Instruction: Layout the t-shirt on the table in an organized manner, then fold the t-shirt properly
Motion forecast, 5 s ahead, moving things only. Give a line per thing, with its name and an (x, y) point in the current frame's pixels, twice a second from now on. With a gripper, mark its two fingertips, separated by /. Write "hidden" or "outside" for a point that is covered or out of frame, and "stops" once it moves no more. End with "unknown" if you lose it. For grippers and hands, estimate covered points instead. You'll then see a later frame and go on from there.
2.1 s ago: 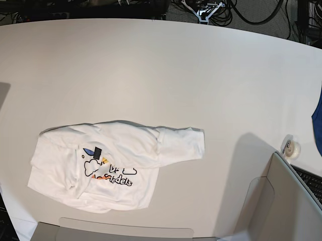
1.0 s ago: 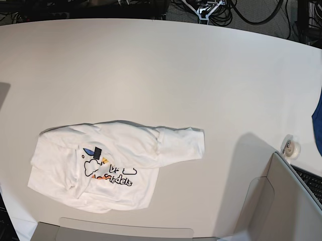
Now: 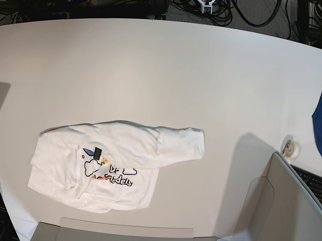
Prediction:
robot's left gripper: outside outside outside outside (195, 30)/(192, 28) (179, 91)/(169, 83) (177, 141)/(167, 130) (187, 168)/(179, 160) (154, 182)/(146, 176) (173, 199)/(163, 199) (146, 153)/(139, 145)
robot's right gripper: outside outside outside outside (52, 39)/(52, 39) (45, 99)/(36, 98) (38, 135)/(30, 134) (47, 111)/(39, 110) (48, 124)/(40, 124) (50, 117)/(42, 118) (52, 111)/(44, 111)

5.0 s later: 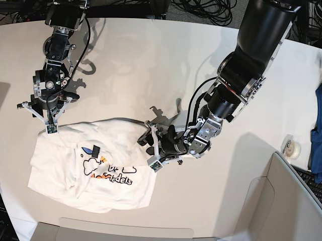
white printed t-shirt: (104, 163) (103, 162) (105, 150) (107, 141) (108, 139) (109, 137) (110, 130) (115, 133) (115, 133) (115, 133) (98, 120)
robot's left gripper: (146, 153)/(139, 145) (151, 153)/(144, 145) (143, 125)/(137, 116) (144, 136)/(137, 126) (156, 139)/(148, 132) (154, 120)/(147, 112) (145, 108)/(140, 101) (139, 102)/(138, 99) (147, 96)/(143, 91) (170, 117)/(167, 112) (170, 147)/(165, 142)
robot's right gripper: (52, 111)/(44, 111) (54, 103)/(46, 104) (53, 104)/(46, 105) (54, 105)/(46, 106) (63, 106)/(56, 108) (64, 106)/(57, 107) (72, 104)/(64, 106) (93, 98)/(85, 99) (95, 110)/(87, 111) (134, 97)/(126, 99) (91, 75)/(83, 78)

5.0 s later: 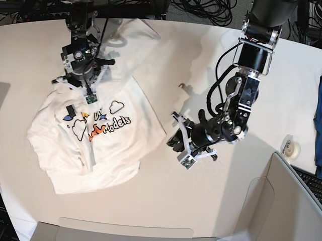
white printed t-shirt: (98, 120) (91, 109) (90, 104) (111, 115) (132, 122) (131, 121) (130, 121) (129, 120) (116, 119) (110, 113) (110, 114)
robot's left gripper: (170, 147)/(165, 142) (124, 158)/(124, 158) (117, 138)/(117, 138) (180, 152)/(180, 152) (195, 133)/(195, 132) (195, 132)/(195, 132) (194, 131)/(194, 131) (193, 131)/(193, 131) (188, 129)/(187, 129) (189, 129)/(189, 129) (191, 126)/(191, 126)
robot's right gripper: (91, 75)/(83, 78) (76, 63)/(68, 65) (76, 56)/(68, 58) (58, 75)/(51, 77) (75, 103)/(67, 104) (115, 117)/(115, 117) (136, 114)/(135, 114) (112, 97)/(112, 97) (53, 79)/(53, 79) (11, 68)/(11, 67) (45, 100)/(44, 100)

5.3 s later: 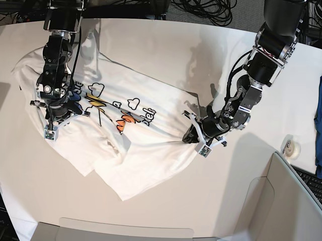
white printed t-shirt: (111, 114) (115, 112) (113, 104) (119, 99) stops
robot's left gripper: (191, 125)/(191, 125) (199, 114)/(199, 114) (199, 97)/(199, 97) (218, 100)/(218, 99) (221, 108)/(221, 108) (253, 88)/(242, 85) (242, 87)/(231, 85) (242, 92)/(232, 91) (238, 93)/(228, 91) (242, 99)/(232, 98) (240, 93)/(231, 93)
robot's right gripper: (66, 118)/(66, 118) (47, 113)/(46, 113) (27, 107)/(27, 107) (30, 107)/(30, 107) (48, 109)/(47, 109) (81, 81)/(80, 81) stops

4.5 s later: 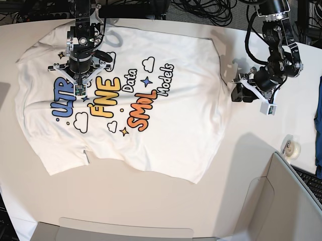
robot's left gripper: (242, 99)/(232, 98) (240, 93)/(231, 93) (234, 91)/(226, 90) (222, 89)/(214, 88) (218, 85)/(217, 85) (237, 90)/(236, 90) (233, 86)/(233, 85) (254, 89)/(248, 80) (266, 81)/(263, 78) (241, 83)/(241, 83) (236, 73)/(236, 73)

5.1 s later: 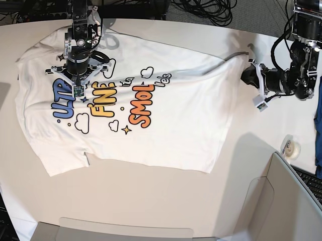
white printed t-shirt: (124, 99) (121, 98) (117, 96) (114, 95) (112, 95) (111, 94) (112, 94) (115, 93) (129, 92) stops
robot's left gripper: (245, 71)/(244, 71) (253, 52)/(253, 52) (248, 79)/(248, 78) (213, 112)/(213, 112) (191, 111)/(191, 111) (195, 119)/(194, 119) (194, 127)/(194, 127) (201, 133)/(201, 133) (224, 112)/(224, 112) (229, 109)/(229, 109) (230, 102)/(230, 102)
robot's right gripper: (76, 82)/(76, 82) (71, 82)/(71, 82) (83, 86)/(83, 86) (117, 62)/(117, 62) (117, 47)/(117, 47) (110, 42)/(109, 42) (111, 38)/(111, 38) (138, 38)/(138, 38) (154, 69)/(154, 69) (90, 77)/(90, 78) (63, 37)/(62, 37)

